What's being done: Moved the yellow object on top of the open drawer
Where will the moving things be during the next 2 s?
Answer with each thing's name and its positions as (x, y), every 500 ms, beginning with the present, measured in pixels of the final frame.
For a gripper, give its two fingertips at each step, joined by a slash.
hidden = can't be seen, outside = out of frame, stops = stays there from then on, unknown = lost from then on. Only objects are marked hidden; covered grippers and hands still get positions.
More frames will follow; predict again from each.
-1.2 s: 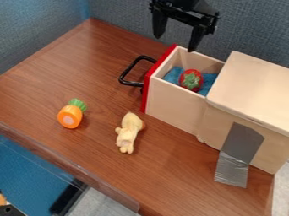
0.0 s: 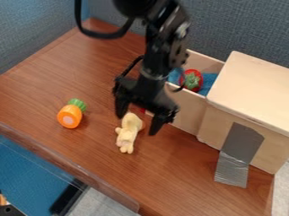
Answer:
yellow plush duck: (130, 132) (130, 130) (130, 120) (192, 82) (249, 70)
black robot gripper: (120, 118)/(151, 135) (110, 130)/(137, 143) (121, 127)/(134, 133) (182, 87)/(196, 91) (238, 75)/(254, 79)

